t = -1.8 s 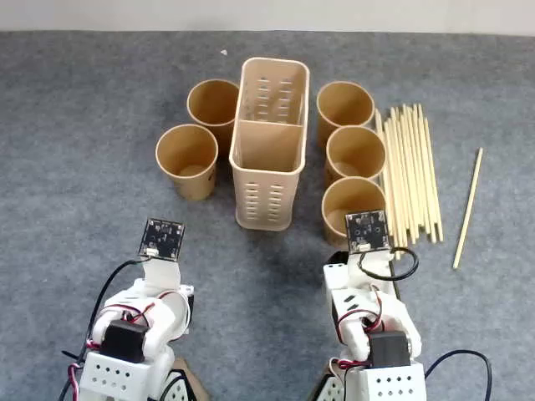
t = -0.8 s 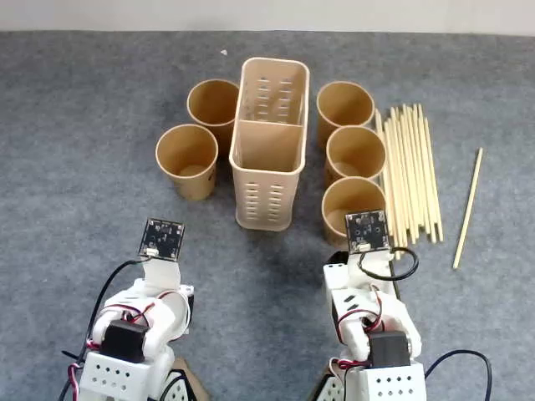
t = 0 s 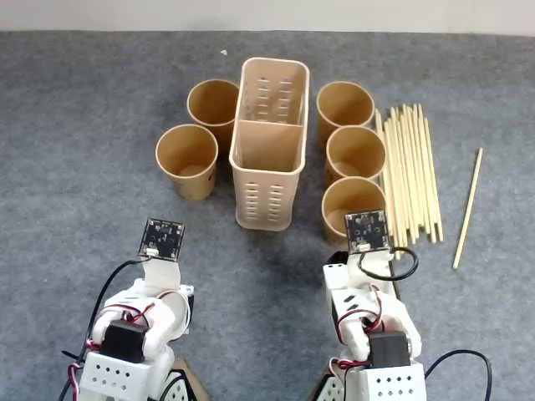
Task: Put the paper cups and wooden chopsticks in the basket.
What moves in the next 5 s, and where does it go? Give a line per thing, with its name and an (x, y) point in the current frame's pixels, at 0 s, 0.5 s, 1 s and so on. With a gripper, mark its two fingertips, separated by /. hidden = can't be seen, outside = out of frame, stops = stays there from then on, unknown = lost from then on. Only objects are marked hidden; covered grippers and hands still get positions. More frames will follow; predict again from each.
left gripper: (167, 292)/(176, 294) (186, 297)/(194, 301) (143, 279)/(151, 280) (100, 260)/(108, 258) (67, 233)/(76, 229) (78, 170)/(87, 167) (89, 107)/(98, 105) (138, 115)/(147, 115) (162, 137)/(171, 139) (160, 135)/(183, 135) (157, 135)/(191, 134)
right gripper: (353, 272)/(362, 271) (353, 272)/(362, 271) (361, 271)/(371, 270) (369, 270)/(379, 270) (374, 264)/(386, 265) (366, 238)/(387, 240) (358, 213)/(387, 215) (369, 218)/(382, 219) stops

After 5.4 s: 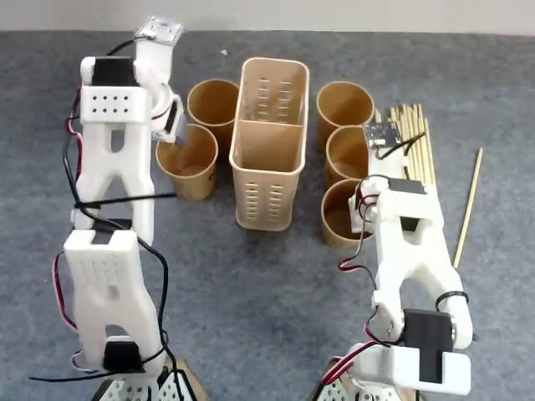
brown paper cup: (189, 162) (186, 160) (136, 128) (200, 112) (265, 96) (276, 94) stops
brown paper cup: (352, 214) (352, 214) (355, 198) (371, 177) (386, 155) (364, 133) (313, 107) hidden hidden hidden hidden
left gripper: (149, 140)/(182, 143) (157, 154)/(166, 155) (106, 130)/(114, 129) (168, 112)/(175, 113) (229, 94)/(237, 97) (210, 59)/(244, 60) (115, 58)/(165, 51) (71, 73)/(118, 64) (79, 78)/(122, 69) (86, 84)/(125, 75) (113, 86)/(154, 81)
right gripper: (372, 217)/(382, 218) (372, 217)/(382, 218) (380, 194)/(390, 195) (399, 168)/(408, 169) (417, 143)/(427, 143) (392, 118)/(403, 117) (339, 93)/(349, 91) (311, 82)/(322, 79) (309, 78)/(322, 75) (308, 74)/(323, 70) (328, 98)/(348, 97)

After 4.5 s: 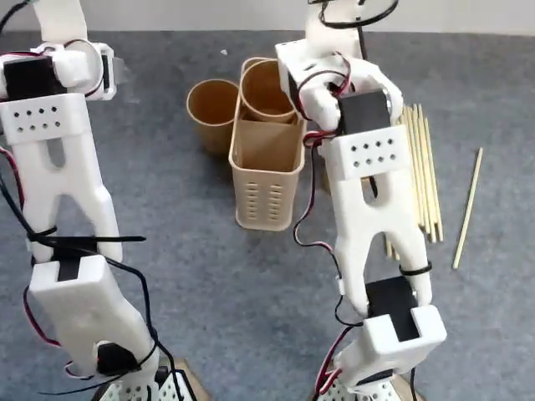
brown paper cup: (216, 117) (216, 117) (216, 117) (216, 117) (216, 117) (200, 89) (212, 55) (283, 69) (291, 66) (283, 72) (279, 68)
brown paper cup: (353, 161) (353, 161) (353, 161) (353, 161) (350, 163) (352, 156) (366, 138) (375, 129) (374, 129) (370, 129) (374, 130)
beige plastic basket: (268, 145) (268, 145) (268, 145) (268, 145) (268, 145) (268, 145) (268, 145) (269, 142) (271, 127) (267, 141) (273, 140)
left gripper: (86, 84)/(125, 75) (113, 86)/(154, 81) (139, 89)/(182, 86) (166, 92)/(211, 92) (181, 105)/(209, 105) (172, 90)/(183, 91) (177, 57)/(185, 58) (241, 65)/(249, 68) (250, 62)/(258, 65) (243, 57)/(252, 60) (238, 56)/(246, 59)
right gripper: (308, 74)/(323, 70) (328, 98)/(348, 97) (348, 123)/(373, 123) (368, 147)/(398, 150) (354, 164)/(377, 166) (370, 160)/(380, 161) (390, 134)/(399, 135) (402, 120)/(412, 121) (400, 120)/(410, 121) (397, 119)/(407, 120) (401, 122)/(411, 122)

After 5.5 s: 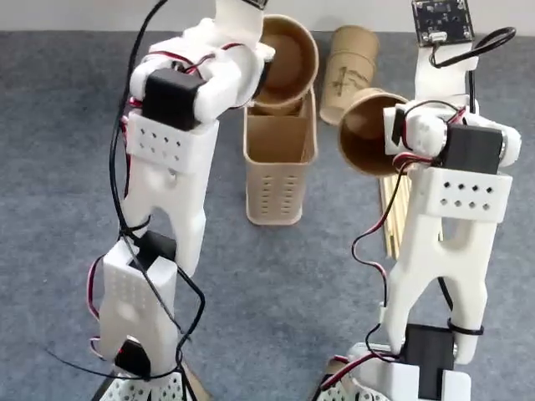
brown paper cup: (278, 94) (278, 94) (278, 94) (278, 94) (278, 94) (278, 94) (278, 94) (278, 94) (278, 94) (272, 94) (237, 95)
brown paper cup: (274, 63) (278, 65) (279, 84) (279, 85) (278, 88) (278, 88) (278, 88) (278, 88) (278, 88) (272, 88) (237, 88)
brown paper cup: (379, 132) (379, 132) (371, 132) (343, 109) (308, 78) (287, 79) (283, 72) (279, 80) (279, 80) (272, 80) (237, 80)
beige plastic basket: (278, 140) (278, 140) (278, 140) (278, 140) (278, 140) (278, 140) (278, 140) (278, 140) (278, 140) (272, 140) (233, 141)
left gripper: (232, 55)/(241, 58) (235, 57)/(243, 60) (227, 66)/(250, 67) (170, 58)/(211, 52) (114, 95)/(151, 87) (113, 114)/(150, 108) (123, 110)/(162, 104) (161, 91)/(201, 89) (205, 97)/(242, 100) (227, 131)/(246, 134) (200, 144)/(209, 146)
right gripper: (405, 124)/(415, 124) (405, 124)/(415, 124) (397, 123)/(407, 123) (369, 99)/(379, 98) (332, 69)/(342, 68) (312, 76)/(322, 75) (310, 75)/(323, 73) (322, 89)/(352, 86) (382, 141)/(413, 144) (385, 194)/(417, 198) (381, 224)/(413, 228)

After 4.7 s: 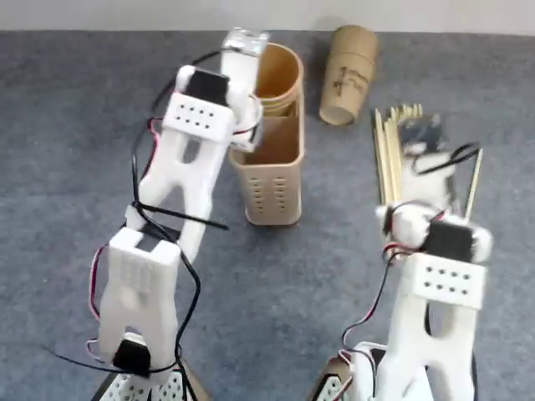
brown paper cup: (268, 94) (217, 95) (199, 101) stops
brown paper cup: (268, 88) (217, 89) (198, 94) stops
brown paper cup: (353, 58) (353, 58) (353, 58) (353, 58) (353, 58) (347, 54) (361, 58) stops
brown paper cup: (268, 80) (217, 80) (197, 87) stops
brown paper cup: (346, 88) (346, 88) (346, 88) (346, 88) (346, 88) (346, 87) (361, 104) (366, 108) (366, 109) (321, 84) (265, 53)
beige plastic basket: (269, 140) (209, 141) (196, 147) stops
pile of wooden chopsticks: (409, 177) (409, 177) (409, 177) (409, 177) (409, 177) (410, 178) (417, 183) (421, 185) stops
left gripper: (235, 147)/(245, 150) (176, 142)/(186, 144) (145, 134)/(181, 134) (99, 125)/(154, 116) (79, 176)/(118, 167) (73, 192)/(113, 183) (72, 193)/(111, 184) (79, 194)/(119, 186) (84, 197)/(124, 190) (86, 200)/(126, 193) (88, 201)/(127, 195)
right gripper: (380, 215)/(415, 219) (381, 230)/(411, 234) (381, 230)/(411, 234) (388, 211)/(418, 215) (355, 105)/(385, 107) (330, 97)/(357, 97) (360, 133)/(384, 136) (374, 115)/(402, 118) (379, 111)/(394, 113) (343, 85)/(354, 84) (297, 52)/(308, 48)

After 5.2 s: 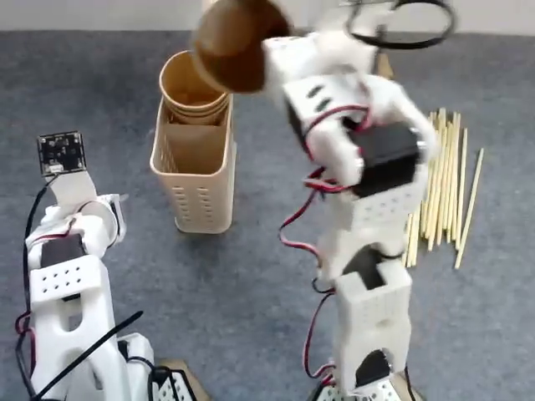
brown paper cup: (242, 40) (226, 52) (209, 63) (192, 74) (196, 80) (196, 81) stops
left gripper: (89, 202)/(128, 196) (90, 202)/(129, 196) (91, 202)/(131, 196) (93, 201)/(132, 196) (87, 187)/(127, 182) (112, 128)/(153, 125) (132, 78)/(175, 77) (101, 112)/(146, 106) (70, 147)/(117, 136) (56, 184)/(103, 171) (87, 211)/(130, 205)
right gripper: (278, 38)/(290, 33) (249, 32)/(269, 34) (220, 26)/(249, 35) (191, 20)/(228, 35) (303, 62)/(345, 55) (394, 129)/(423, 127) (459, 188)/(476, 195) (446, 187)/(464, 193) (433, 185)/(452, 191) (409, 185)/(429, 189) (368, 190)/(388, 190)

